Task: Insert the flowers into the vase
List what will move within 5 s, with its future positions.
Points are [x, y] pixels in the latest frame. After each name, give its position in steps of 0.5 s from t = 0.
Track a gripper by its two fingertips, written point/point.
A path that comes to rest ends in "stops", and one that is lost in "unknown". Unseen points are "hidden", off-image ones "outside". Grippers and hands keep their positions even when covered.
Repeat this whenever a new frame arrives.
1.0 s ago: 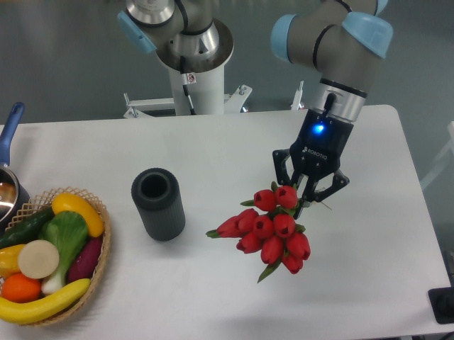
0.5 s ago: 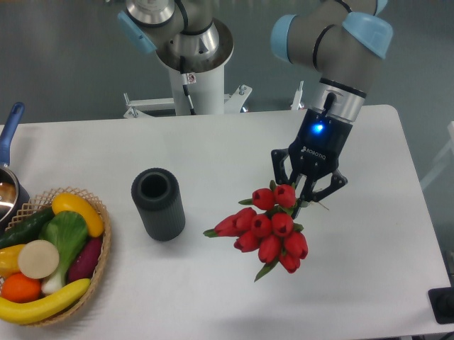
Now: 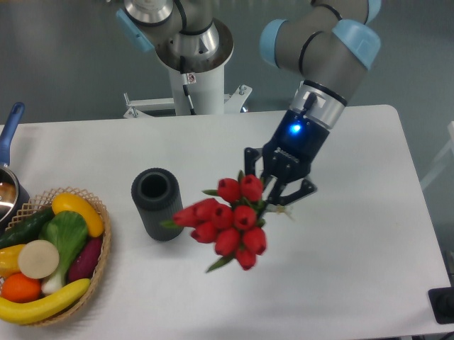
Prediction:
red tulip bouquet: [227, 220] [162, 164] [121, 131] [107, 129] [103, 136] [106, 148] [109, 156] [114, 165] [117, 170] [122, 179] [127, 187]
gripper: [258, 220]/[249, 214] [192, 190]/[184, 182] [133, 138]/[126, 130] [123, 146]/[116, 137] [125, 161]/[118, 152] [127, 168]/[121, 159] [129, 174]/[123, 166] [132, 181]/[127, 173] [135, 186]/[129, 177] [143, 190]/[137, 182] [148, 194]/[137, 179]

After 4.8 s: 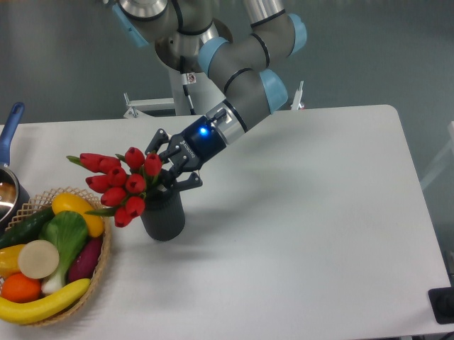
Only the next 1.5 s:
gripper: [148, 194]/[137, 179] [163, 200]/[139, 167] [201, 190]/[172, 162] [326, 146]/[286, 136]

